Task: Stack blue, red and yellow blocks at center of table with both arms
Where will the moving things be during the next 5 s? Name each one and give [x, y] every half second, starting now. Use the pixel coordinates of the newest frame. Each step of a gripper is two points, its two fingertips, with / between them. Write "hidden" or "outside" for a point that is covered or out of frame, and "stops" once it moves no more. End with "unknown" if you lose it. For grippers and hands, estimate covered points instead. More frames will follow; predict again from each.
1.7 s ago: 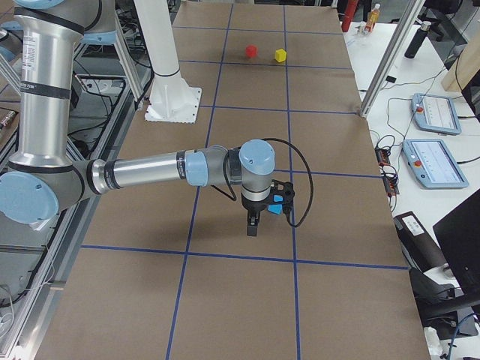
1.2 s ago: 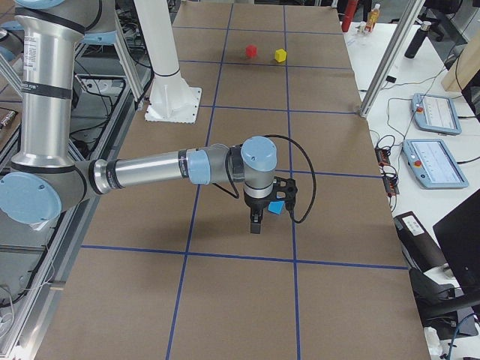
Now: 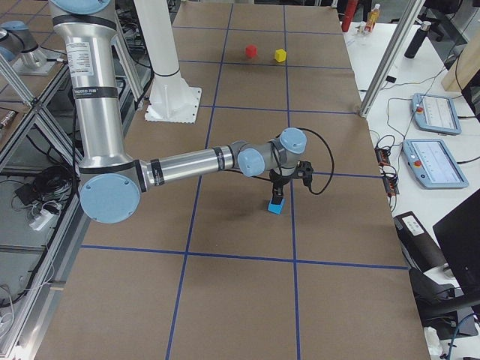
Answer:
blue block: [276, 205] [276, 205] [276, 205] [276, 205] [278, 203] [279, 201] [286, 181] [293, 142] [285, 126] [278, 109] [275, 104]
robot's right gripper: [274, 182]/[274, 202] [276, 184]/[276, 203] [275, 189]/[275, 207] [274, 194]/[273, 212] [277, 193]/[276, 211] [278, 195]/[278, 208] [291, 174]/[291, 185] [295, 126]/[297, 135] [290, 95]/[291, 102] [278, 96]/[279, 102] [275, 97]/[275, 104]

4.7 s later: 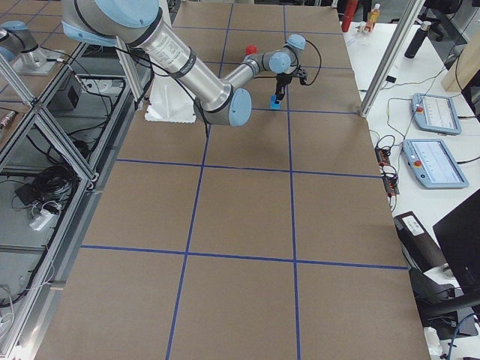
robot's left gripper: outside outside outside outside [269, 16]/[269, 23] [262, 35]/[258, 41] [261, 39]/[255, 46] [260, 40]/[253, 47] [258, 42]/[251, 49] [255, 45]/[248, 51] [253, 45]/[246, 51]
robot's right gripper: [276, 96]/[276, 103] [275, 98]/[275, 105] [274, 96]/[275, 106] [285, 85]/[285, 97] [295, 94]/[295, 108] [295, 106]/[296, 120] [294, 110]/[295, 124] [292, 114]/[293, 128] stops

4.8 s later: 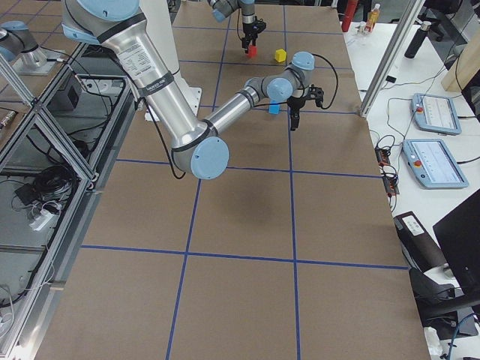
red block: [251, 51] [251, 51] [249, 48] [247, 41] [256, 49] [263, 65] [268, 84] [269, 89] hidden hidden hidden
robot's left gripper: [253, 45]/[246, 51] [252, 46]/[246, 52] [251, 47]/[247, 51] [247, 37]/[244, 41] [256, 36]/[255, 40] [264, 63]/[263, 69] [267, 82]/[266, 88] [272, 89]/[271, 95] [274, 92]/[273, 98] stops
robot's right gripper: [291, 115]/[292, 129] [291, 114]/[292, 129] [292, 113]/[293, 128] [294, 113]/[294, 128] [297, 115]/[298, 131] [300, 127]/[303, 143] [301, 134]/[304, 151] stops

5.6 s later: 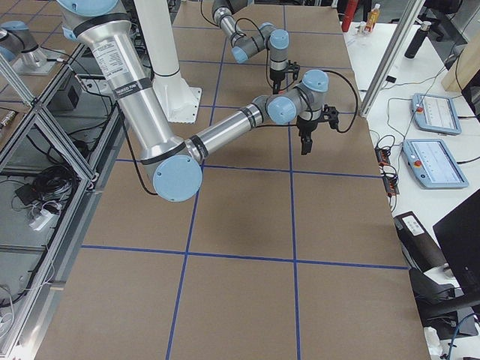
robot's left gripper: [277, 94]/[276, 100] [277, 94]/[276, 100] [277, 94]/[276, 100] [277, 94]/[276, 100] [277, 94]/[276, 100] [277, 92]/[276, 101] [281, 84]/[279, 95] [284, 51]/[281, 61] [279, 30]/[277, 40] [278, 35]/[280, 44] [280, 39]/[283, 47]

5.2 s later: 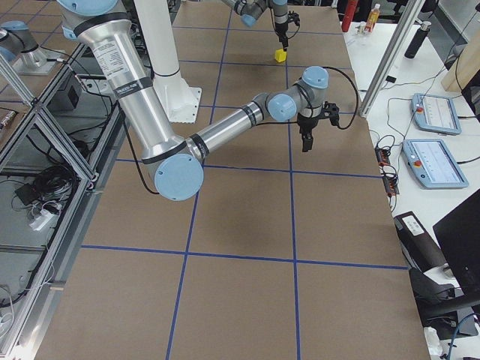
yellow block: [281, 56] [281, 56] [281, 56] [281, 55] [281, 53] [282, 50] [280, 58] [279, 67] [278, 76] [279, 82] [280, 88]
robot's left gripper: [281, 40]/[284, 49] [279, 44]/[282, 54] [278, 46]/[282, 55] [279, 48]/[282, 57] [280, 50]/[282, 56] [281, 43]/[283, 48] [281, 33]/[282, 39] [279, 58]/[280, 64] [279, 76]/[280, 83] [280, 82]/[280, 89] [281, 85]/[280, 91]

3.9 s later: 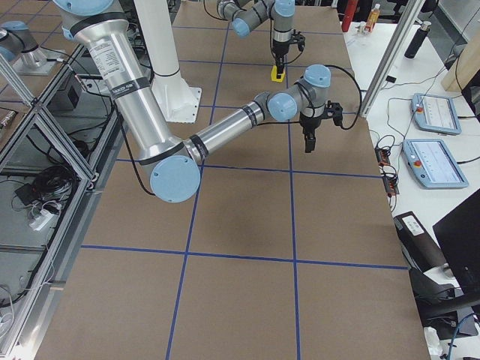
yellow block: [277, 74] [278, 80] [279, 86] [279, 89] stops
robot's left gripper: [278, 73]/[279, 79] [280, 81]/[280, 88] [281, 84]/[280, 91] [279, 86]/[279, 92] [279, 86]/[278, 93] [279, 86]/[278, 93] [279, 86]/[278, 93] [279, 86]/[278, 93] [279, 86]/[279, 93] [280, 81]/[279, 92] [283, 55]/[281, 65]
robot's right gripper: [305, 134]/[308, 151] [305, 134]/[308, 151] [305, 134]/[308, 151] [305, 134]/[308, 152] [305, 135]/[308, 152] [305, 135]/[308, 153] [305, 136]/[307, 154] [305, 136]/[308, 154] [305, 136]/[308, 153] [305, 135]/[308, 153] [309, 144]/[314, 163]

